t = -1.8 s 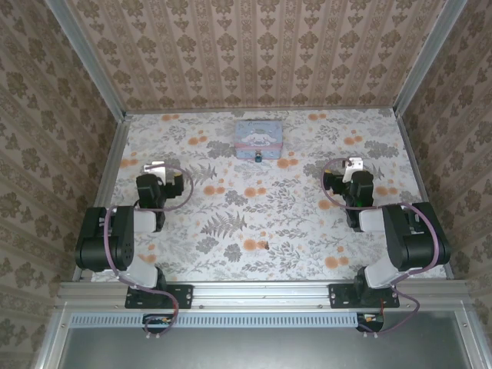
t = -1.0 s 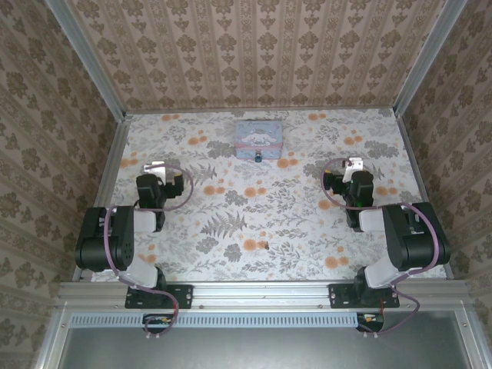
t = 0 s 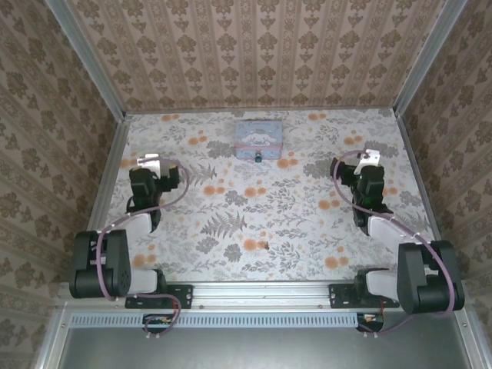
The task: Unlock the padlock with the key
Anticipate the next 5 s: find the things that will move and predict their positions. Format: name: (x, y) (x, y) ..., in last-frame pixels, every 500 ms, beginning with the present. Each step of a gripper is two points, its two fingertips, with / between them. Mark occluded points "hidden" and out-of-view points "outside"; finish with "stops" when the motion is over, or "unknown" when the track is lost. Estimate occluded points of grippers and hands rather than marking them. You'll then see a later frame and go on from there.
blue and pink tin box: (258, 140) (258, 140) (258, 140) (258, 140) (258, 145) (259, 164) (259, 188) stops
small teal padlock: (258, 158) (258, 158) (258, 158) (257, 158) (257, 163) (259, 184) (259, 210) stops
robot's left gripper: (143, 168)/(170, 167) (152, 145)/(178, 140) (207, 137)/(226, 132) (223, 136)/(240, 129) (236, 134)/(253, 128) (239, 160)/(258, 156) (235, 188)/(257, 185) (229, 183)/(250, 178) (211, 181)/(232, 175) (203, 201)/(224, 195) (201, 203)/(221, 195)
robot's right gripper: (339, 158)/(367, 163) (317, 149)/(336, 157) (289, 140)/(301, 150) (274, 130)/(284, 141) (274, 135)/(280, 142) (278, 156)/(284, 162) (276, 183)/(284, 189) (275, 182)/(294, 193) (295, 179)/(312, 187) (277, 237)/(292, 233) (267, 246)/(276, 238)

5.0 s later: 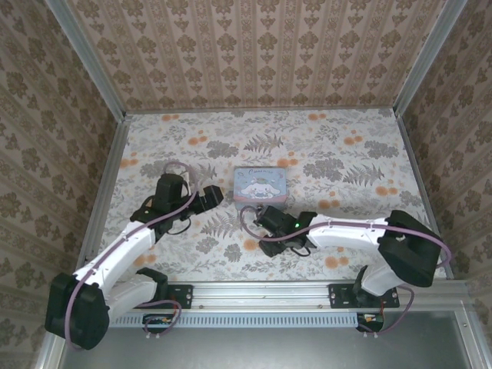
robot's left gripper: (200, 203)/(220, 194) (199, 203)/(219, 194) (200, 204)/(219, 194) (200, 203)/(220, 194) (201, 203)/(220, 193) (209, 201)/(227, 191) (218, 204)/(236, 195) stops
robot's right gripper: (266, 246)/(275, 238) (262, 248)/(270, 240) (262, 247)/(270, 239) (263, 245)/(270, 239) (267, 240)/(268, 240) (263, 223)/(264, 223) (264, 235)/(264, 234) (259, 244)/(269, 241) (261, 244)/(271, 241) (267, 242)/(267, 242) (264, 237)/(275, 235)

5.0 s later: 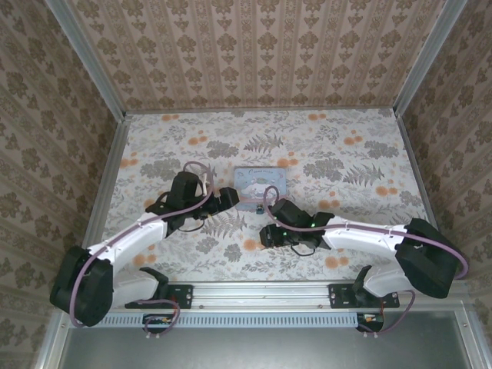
robot's left gripper: (219, 206)/(238, 198) (211, 204)/(231, 196) (209, 206)/(227, 193) (208, 206)/(226, 193) (208, 206)/(226, 193) (208, 206)/(226, 193) (208, 206)/(226, 192) (208, 206)/(225, 192) (207, 205)/(225, 192) (206, 206)/(223, 192) (204, 203)/(222, 190)
robot's right gripper: (263, 237)/(274, 235) (265, 240)/(275, 233) (267, 249)/(274, 241) (266, 253)/(272, 244) (266, 252)/(271, 243) (265, 249)/(270, 239) (264, 252)/(269, 242) (265, 253)/(270, 242) (265, 253)/(271, 242) (269, 247)/(269, 247) (265, 240)/(266, 240)

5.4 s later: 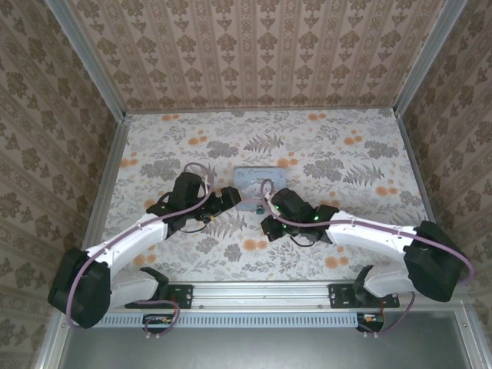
small metal key: hidden hidden (251, 205) (251, 205) (251, 205) (253, 198) (257, 184) (259, 172) (260, 165) (260, 167) (261, 175)
robot's left gripper: (222, 210)/(240, 199) (238, 208)/(251, 200) (244, 202)/(252, 197) (247, 201)/(251, 198) (251, 199)/(251, 199) (254, 191)/(254, 191) (258, 171)/(258, 171) (259, 157)/(259, 157) (260, 156)/(260, 156) (260, 156)/(260, 156) (242, 163)/(251, 158)
robot's right gripper: (263, 226)/(264, 226) (257, 210)/(257, 210) (252, 204)/(253, 204) (252, 205)/(253, 205) (252, 206)/(252, 206) (268, 197)/(277, 199) (268, 176)/(273, 181) (266, 166)/(267, 170) (262, 162)/(263, 165) (260, 165)/(260, 165) (264, 176)/(265, 176)

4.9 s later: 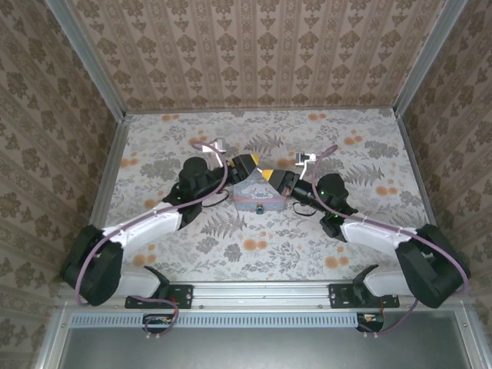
small metal key: (260, 171) (264, 190) (257, 200) hidden hidden hidden (248, 188) (251, 177) (255, 170) (255, 166) (254, 163)
robot's left gripper: (249, 162)/(257, 158) (234, 177)/(246, 168) (243, 190)/(252, 177) (251, 192)/(257, 183) (254, 191)/(257, 186) (255, 188)/(255, 188) (249, 179)/(249, 179) (253, 160)/(253, 160) (255, 155)/(255, 155) stops
robot's right gripper: (263, 173)/(263, 173) (268, 190)/(268, 190) (259, 201)/(260, 201) (253, 200)/(253, 199) (253, 195)/(254, 195) (254, 196)/(254, 195) (275, 185)/(291, 179) (274, 173)/(280, 178) (263, 160)/(264, 165) (258, 161)/(258, 165) (254, 165)/(254, 169)

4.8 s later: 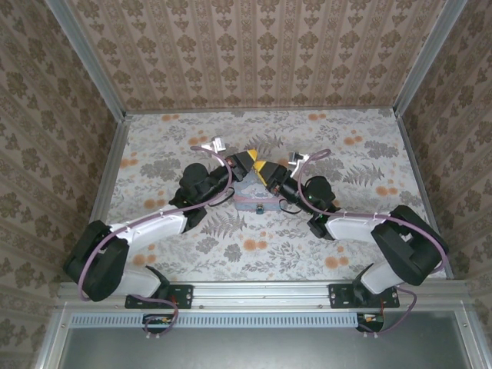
small metal key: (254, 163) (254, 163) (253, 163) (255, 167) (260, 171) stops
robot's left gripper: (255, 152)/(255, 152) (255, 152)/(255, 152) (255, 151)/(255, 151) (253, 154)/(253, 154) (229, 156)/(236, 151) (231, 177)/(240, 169) (249, 173)/(252, 166) (252, 170)/(254, 164) stops
robot's right gripper: (255, 164)/(256, 168) (254, 166)/(254, 168) (254, 167)/(254, 167) (254, 167)/(254, 167) (259, 171)/(260, 172) (264, 173)/(264, 174) (259, 172)/(259, 173) (259, 172)/(259, 172) (258, 170)/(258, 170) (258, 170)/(258, 171) (263, 167)/(263, 173)

